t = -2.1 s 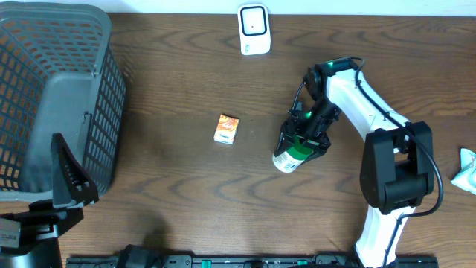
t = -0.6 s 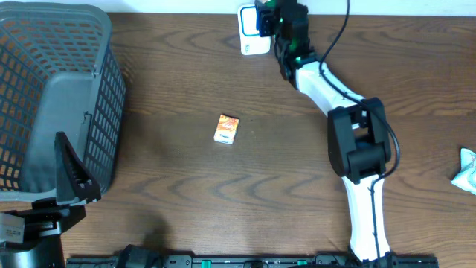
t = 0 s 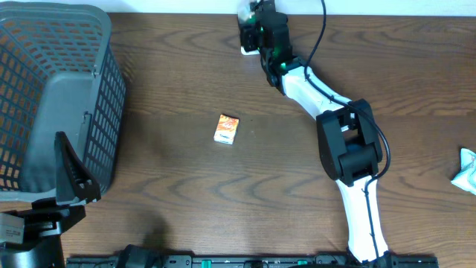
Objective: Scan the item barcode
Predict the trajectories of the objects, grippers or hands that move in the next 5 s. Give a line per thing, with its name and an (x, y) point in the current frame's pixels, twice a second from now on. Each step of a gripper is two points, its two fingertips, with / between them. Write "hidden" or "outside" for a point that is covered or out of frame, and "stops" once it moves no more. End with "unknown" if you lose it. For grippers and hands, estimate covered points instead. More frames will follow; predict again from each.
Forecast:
jar with green lid: (251, 9) hidden hidden (445, 97) hidden (469, 98) (468, 91) (463, 83) (461, 77) (464, 77) (467, 77)
robot's left gripper: outside/(56, 144) outside/(48, 146) outside outside outside outside outside outside/(9, 233) outside/(19, 228) outside/(28, 226) outside/(37, 224)
robot's right gripper: (243, 23)/(263, 19) (312, 33)/(337, 31) (428, 65)/(454, 78) (431, 91)/(454, 104) (435, 90)/(461, 105) (447, 86)/(475, 102) (452, 82)/outside (442, 96)/outside (446, 93)/outside (442, 88)/(465, 111) (451, 77)/(462, 106)

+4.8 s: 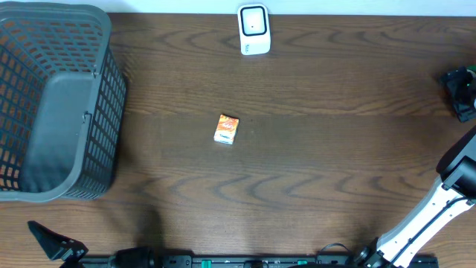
robot's left gripper: outside/(32, 225) outside/(43, 225) outside/(44, 225) outside/(44, 225) outside/(46, 225) outside/(50, 223) (11, 236)/(54, 196) (43, 204)/(65, 170) (49, 192)/(65, 161) (53, 183)/(79, 154) (64, 171)/(106, 151)
robot's right gripper: (445, 78)/(458, 107) (453, 75)/(461, 92) (458, 85)/(467, 101) outside outside (461, 59)/outside (287, 59)/(321, 62) (228, 123)/(249, 102) (219, 135)/(233, 109) (219, 147)/(232, 120) (221, 147)/(233, 121)

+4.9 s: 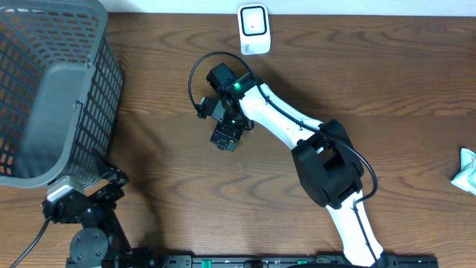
small orange tissue pack: hidden (225, 133) (225, 133) (239, 138) (255, 143) (268, 148) (274, 151) (283, 148) stops
robot's left gripper: (54, 176)/(95, 152) (104, 167)/(144, 159) (116, 164)/(154, 158) stops
robot's right gripper: (220, 147)/(233, 120) (223, 145)/(233, 124) (223, 144)/(232, 124) (226, 144)/(234, 129) (243, 145)/(250, 129) (247, 134)/(263, 112) (249, 147)/(249, 147) (287, 162)/(287, 162) (273, 163)/(306, 151) (260, 144)/(294, 142) (268, 136)/(302, 137)

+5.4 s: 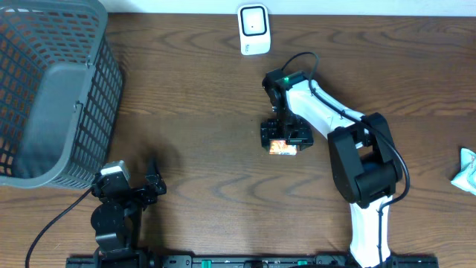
small orange tissue pack: (283, 144) (288, 151) (292, 170) (283, 176) (270, 152) (251, 67) hidden (253, 6) hidden hidden hidden
robot's right gripper: (268, 149)/(298, 149) (277, 154)/(298, 153) (279, 176)/(299, 176) (271, 181)/(289, 182) (258, 153)/(274, 153) (244, 60)/(262, 57) outside (251, 17)/(267, 16) (277, 33)/(292, 32) (418, 77)/(435, 82) (461, 128)/outside

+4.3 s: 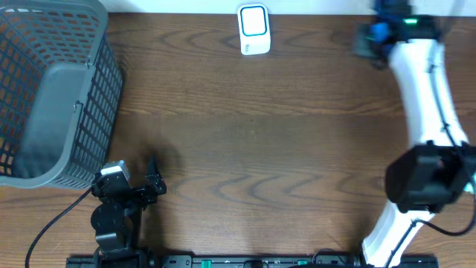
robot's right gripper: (367, 50)/(383, 53) (460, 117)/outside (462, 86)/outside outside (470, 153)/outside outside outside (408, 171)/(469, 170) (370, 141)/(417, 140) (349, 147)/(389, 148) (345, 151)/(384, 153)

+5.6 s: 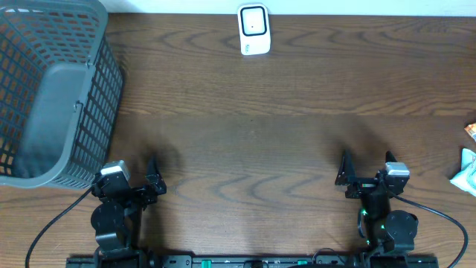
robot's left gripper: (117, 164)/(154, 158) (118, 156)/(156, 152) (126, 154)/(165, 153) stops

